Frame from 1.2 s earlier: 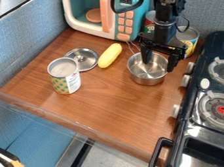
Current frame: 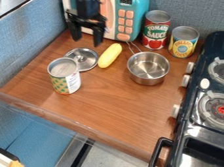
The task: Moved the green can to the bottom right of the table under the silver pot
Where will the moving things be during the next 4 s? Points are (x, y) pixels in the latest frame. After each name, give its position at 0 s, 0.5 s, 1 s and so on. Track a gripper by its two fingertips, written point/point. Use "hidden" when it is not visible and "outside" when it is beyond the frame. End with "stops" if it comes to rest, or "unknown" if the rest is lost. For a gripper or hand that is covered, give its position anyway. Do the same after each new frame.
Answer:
green patterned can: (65, 76) (65, 76) (65, 77) (67, 88) (76, 103) (95, 110) (103, 113) (112, 117) (118, 119)
black robot gripper: (77, 40)/(97, 46) (51, 39)/(69, 45) (49, 53)/(64, 60) (47, 64)/(63, 71) (56, 74)/(73, 83) (66, 86)/(82, 96) (70, 91)/(87, 101) (77, 90)/(96, 99) (81, 89)/(101, 98)

